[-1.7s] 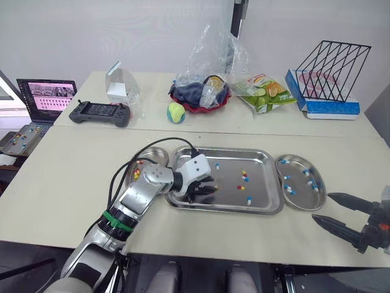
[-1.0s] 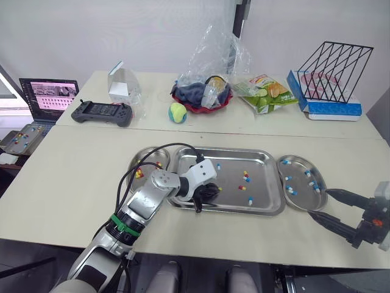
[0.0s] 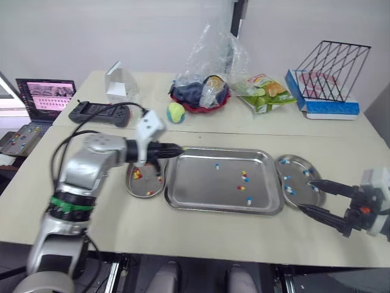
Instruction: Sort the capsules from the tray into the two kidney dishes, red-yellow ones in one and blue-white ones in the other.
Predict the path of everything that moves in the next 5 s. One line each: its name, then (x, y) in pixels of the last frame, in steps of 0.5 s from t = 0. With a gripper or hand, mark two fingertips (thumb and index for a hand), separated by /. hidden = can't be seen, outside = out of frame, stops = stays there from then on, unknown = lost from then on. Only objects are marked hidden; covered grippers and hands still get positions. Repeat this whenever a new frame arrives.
red-yellow capsule: (183, 150) (171, 165) (159, 180) (154, 188) (154, 188) (155, 188) (154, 188) (152, 189) (149, 190) stops
left gripper: (182, 148)/(183, 151) (165, 156)/(170, 163) (149, 164)/(158, 175) (113, 151)/(129, 167) (68, 163)/(90, 173) (60, 172)/(82, 181) (70, 162)/(88, 174) (83, 162)/(98, 179) (97, 174)/(109, 197) (92, 180)/(107, 202) (92, 180)/(107, 203)
right gripper: (308, 182)/(297, 205) (304, 180)/(293, 203) (300, 178)/(290, 202) (305, 170)/(294, 193) (330, 164)/(312, 180) (339, 163)/(317, 176) (333, 160)/(312, 173) (300, 152)/(282, 168) (235, 143)/(222, 163) (214, 156)/(204, 170) (209, 163)/(203, 171)

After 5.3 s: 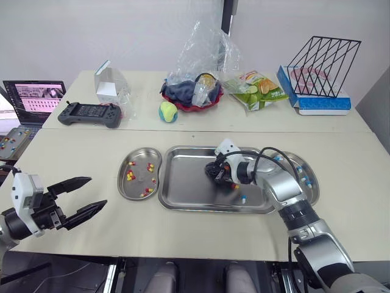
red-yellow capsule: (235, 186) (235, 186) (236, 186) (237, 186) (236, 186) (236, 186) (236, 186) (235, 186) (239, 187) (242, 187) (243, 188)
left gripper: (92, 178)/(108, 201) (98, 173)/(113, 196) (104, 168)/(117, 190) (110, 163)/(122, 185) (91, 171)/(106, 188) (74, 175)/(93, 189) (80, 164)/(100, 177) (135, 144)/(146, 166) (179, 154)/(185, 181) (222, 161)/(222, 189) (243, 174)/(243, 194)
right gripper: (209, 164)/(205, 168) (244, 162)/(235, 168) (279, 159)/(265, 168) (314, 156)/(295, 168) (346, 166)/(322, 175) (370, 174)/(344, 180) (364, 171)/(339, 178) (339, 176)/(319, 187) (322, 175)/(304, 191) (309, 183)/(294, 202) (307, 187)/(291, 206)

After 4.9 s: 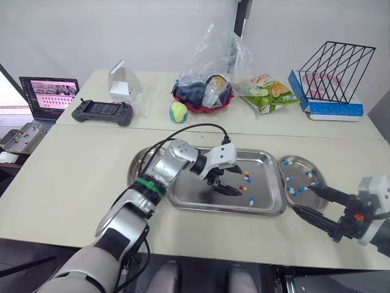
blue-white capsule: (303, 189) (302, 188) (302, 189) (298, 186) stops
red-yellow capsule: (243, 188) (243, 188) (243, 189) hidden hidden (143, 171) (145, 173) (149, 177) stops
left gripper: (243, 173)/(243, 194) (246, 178)/(244, 193) (244, 182)/(244, 193) (233, 167)/(233, 173) (190, 145)/(191, 148) (149, 162)/(150, 165) (144, 164)/(146, 171) (125, 148)/(134, 165) (81, 159)/(98, 174) (69, 168)/(89, 182) (68, 170)/(87, 184)
right gripper: (307, 186)/(291, 206) (308, 191)/(290, 209) (311, 192)/(291, 209) (307, 186)/(288, 204) (295, 178)/(280, 197) (283, 172)/(271, 192) (281, 174)/(269, 194) (285, 171)/(274, 190) (325, 176)/(308, 190) (338, 178)/(319, 188) (339, 177)/(321, 187)

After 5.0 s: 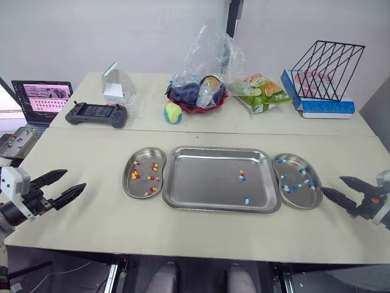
blue-white capsule: (247, 200) (245, 199) (247, 200) (248, 200) (248, 201) (248, 200) (248, 200) (248, 199) (247, 196) (246, 193) (286, 178)
left gripper: (68, 170)/(87, 184) (97, 167)/(108, 189) (116, 174)/(126, 198) (131, 182)/(142, 208) (134, 184)/(146, 209) (133, 182)/(145, 206) (133, 178)/(145, 202) (135, 177)/(146, 201) (134, 176)/(145, 200) stops
right gripper: (339, 177)/(321, 187) (311, 162)/(296, 180) (270, 168)/(265, 193) (251, 180)/(251, 201) (245, 184)/(246, 203) (244, 185)/(246, 204) (245, 185)/(247, 204) (244, 186)/(246, 203) (243, 187)/(244, 201) (243, 188)/(243, 198) (284, 173)/(284, 182)

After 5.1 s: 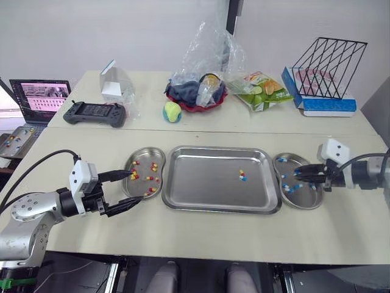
blue-white capsule: (296, 174) (291, 179) (290, 180) (288, 180) (287, 180) (287, 180) (286, 179) hidden hidden hidden hidden
left gripper: (133, 173)/(144, 197) (135, 172)/(144, 196) (106, 172)/(120, 192) (82, 172)/(100, 188) (80, 169)/(98, 186) (85, 163)/(101, 182) (117, 155)/(125, 180) (133, 163)/(140, 190) (129, 163)/(137, 190) stops
right gripper: (294, 170)/(295, 178) (298, 167)/(292, 182) (337, 168)/(320, 180) (370, 170)/(346, 179) (371, 171)/(346, 180) (362, 171)/(338, 181) (319, 172)/(301, 188) (259, 164)/(249, 183) (250, 170)/(243, 182) (243, 174)/(239, 181) (239, 177)/(238, 182)

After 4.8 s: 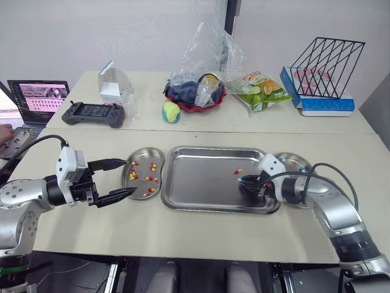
blue-white capsule: hidden hidden (295, 184) (295, 184) (295, 184) (296, 185) (296, 185) (296, 185) (300, 187) stops
blue-white capsule: (241, 180) (238, 179) (280, 166) (293, 171) (290, 177) (291, 177) (291, 178) (291, 178) (294, 179) stops
left gripper: (128, 162)/(138, 188) (127, 162)/(138, 188) (126, 158)/(137, 183) (128, 156)/(138, 181) (124, 158)/(134, 181) (113, 163)/(124, 184) (117, 157)/(127, 179) (131, 145)/(140, 168) (211, 148)/(216, 175) (235, 154)/(246, 175) (238, 159)/(244, 172)
right gripper: (241, 178)/(239, 183) (238, 177)/(236, 182) (280, 164)/(278, 168) (297, 163)/(289, 170) (338, 158)/(321, 170) (366, 162)/(344, 174) (357, 170)/(337, 182) (341, 170)/(327, 186) (327, 178)/(311, 195) (324, 175)/(305, 192) (328, 175)/(307, 192)
human hand: (8, 129)/(13, 129) (10, 132)/(16, 131) (13, 134)/(19, 132) outside outside outside outside (1, 131)/(3, 128) (5, 125)/(10, 124) (20, 121)/(29, 118) (22, 121)/(33, 119)

